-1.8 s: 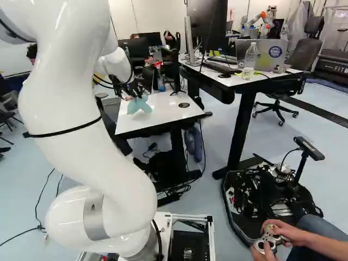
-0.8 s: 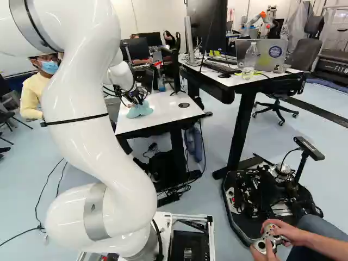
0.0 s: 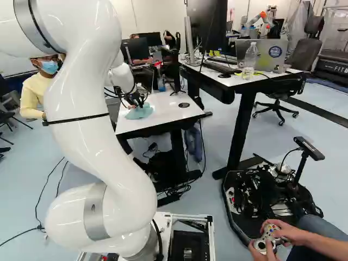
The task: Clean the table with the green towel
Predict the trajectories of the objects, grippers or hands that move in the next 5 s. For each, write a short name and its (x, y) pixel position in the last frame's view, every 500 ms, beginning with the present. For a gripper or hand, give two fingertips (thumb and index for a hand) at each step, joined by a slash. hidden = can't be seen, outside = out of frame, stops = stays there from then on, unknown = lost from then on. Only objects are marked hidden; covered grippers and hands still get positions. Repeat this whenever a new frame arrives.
human hand on the right: (273, 234)/(261, 230) (271, 232)/(261, 230) (270, 229)/(261, 231) stops
robot's right gripper: (141, 108)/(144, 108) (141, 111)/(144, 111) (137, 111)/(141, 111) (138, 108)/(141, 108) (144, 106)/(147, 106) (146, 109)/(149, 109) (140, 112)/(144, 112) (138, 110)/(141, 110) (144, 107)/(147, 107) (148, 109)/(151, 109) (143, 112)/(146, 112)

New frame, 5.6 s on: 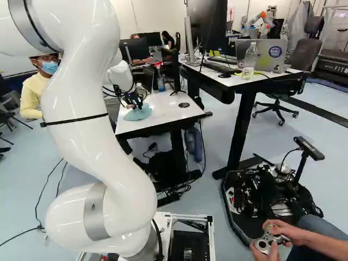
green towel: (138, 113) (135, 114) (133, 117) (129, 121) (130, 121) (136, 115) (144, 108) (152, 106) (161, 104) (167, 102) (171, 107)
human hand on the right: (270, 232)/(263, 228) (271, 233)/(263, 229) (270, 234)/(262, 231) (270, 233)/(262, 231) (271, 232)/(263, 228) (271, 234)/(263, 229) (270, 234)/(263, 229) (270, 234)/(263, 229) (270, 233)/(263, 229) (272, 227)/(263, 230) (273, 225)/(263, 230)
robot's right gripper: (140, 110)/(143, 110) (136, 108)/(139, 108) (132, 111)/(136, 111) (130, 115)/(134, 114) (131, 115)/(135, 115) (136, 109)/(140, 109) (144, 102)/(148, 102) (153, 100)/(157, 101) (162, 98)/(166, 98) (169, 95)/(172, 96) (169, 95)/(173, 95)

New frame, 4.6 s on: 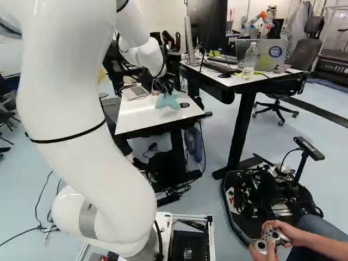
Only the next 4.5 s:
green towel: (168, 101) (171, 109) stops
human hand on the left: (270, 239)/(252, 245) (269, 239)/(252, 244) (270, 240)/(252, 243) (271, 239)/(253, 241) (265, 236)/(251, 240) outside outside (270, 253)/(259, 259) (265, 246)/(256, 246) (258, 246)/(253, 244)
human hand on the right: (273, 225)/(263, 230) (273, 225)/(263, 230) (270, 225)/(262, 230) (271, 225)/(262, 229) (269, 224)/(260, 228) (268, 223)/(260, 229) (269, 223)/(260, 228) (272, 219)/(263, 223) (273, 223)/(263, 224) (269, 232)/(261, 231)
robot's right gripper: (169, 95)/(173, 95) (168, 94)/(175, 95) (161, 92)/(181, 95) (161, 92)/(181, 95) (161, 93)/(181, 95) (161, 95)/(181, 97) (160, 98)/(181, 100) (159, 104)/(180, 105) (156, 110)/(178, 111) (153, 115)/(176, 116)

